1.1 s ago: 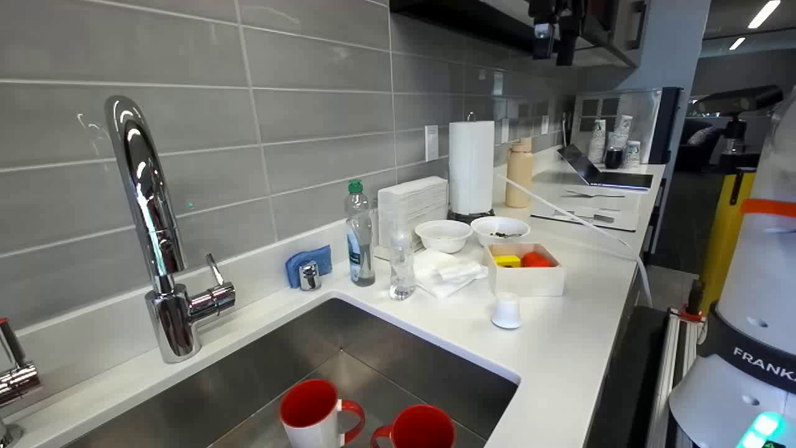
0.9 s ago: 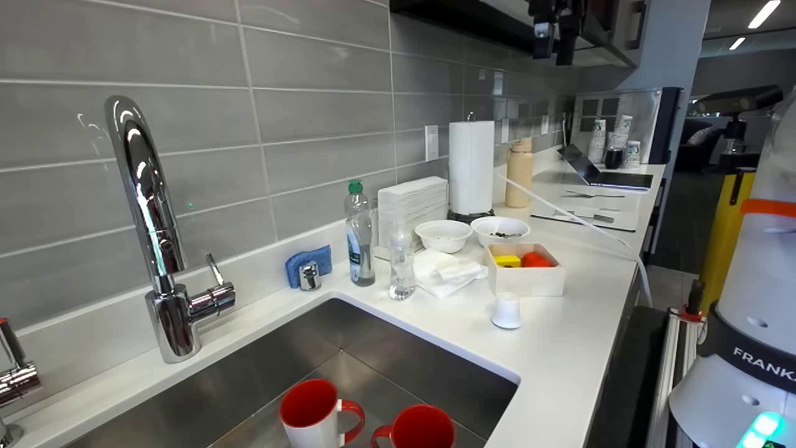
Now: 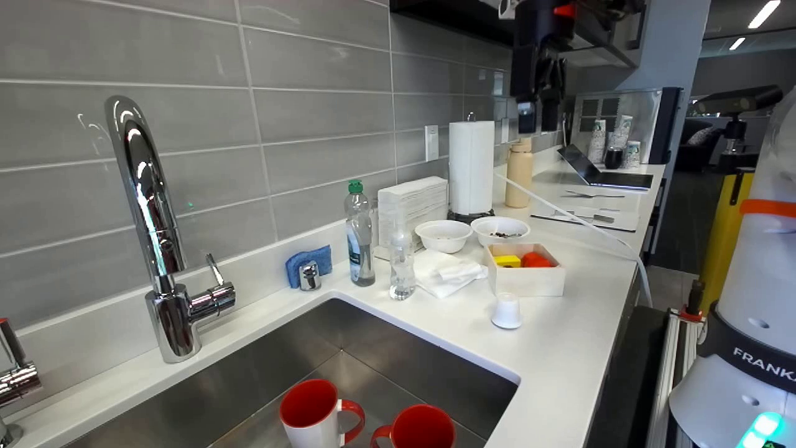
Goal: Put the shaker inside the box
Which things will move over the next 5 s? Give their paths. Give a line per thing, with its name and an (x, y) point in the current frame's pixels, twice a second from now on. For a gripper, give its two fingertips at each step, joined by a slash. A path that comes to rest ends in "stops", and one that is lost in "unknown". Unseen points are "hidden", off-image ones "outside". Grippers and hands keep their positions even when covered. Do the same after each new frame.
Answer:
small white shaker: (506, 311) (506, 311) (506, 311) (506, 311) (506, 311) (506, 311) (504, 313) (509, 316) (514, 281) (521, 238) (526, 233)
gripper: (547, 131)/(528, 133) (535, 193)/(510, 202) (513, 236)/(487, 248) (521, 274)/(496, 292) (522, 293)/(497, 313) (509, 299)/(483, 316) (508, 305)/(487, 319) (509, 314)/(498, 322) (514, 283)/(503, 289) (525, 235)/(512, 237) (528, 223)/(512, 224)

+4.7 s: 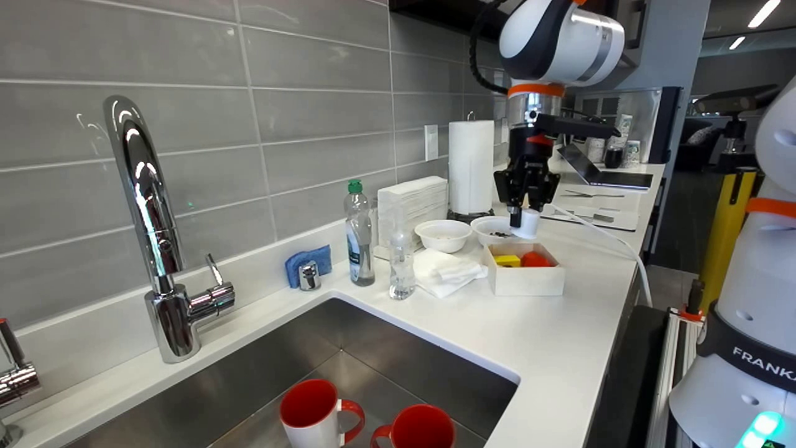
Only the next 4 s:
small white shaker: (526, 224) (526, 241) (526, 256) (525, 254) (523, 249) (521, 247) (516, 247) (513, 252) (509, 258)
gripper: (531, 226)/(516, 227) (526, 231)/(510, 233) (534, 257)/(517, 262) (532, 253)/(515, 256) (529, 250)/(512, 252) (528, 247)/(511, 248) (523, 248)/(506, 248) (522, 254)/(499, 256) (525, 238)/(488, 240)

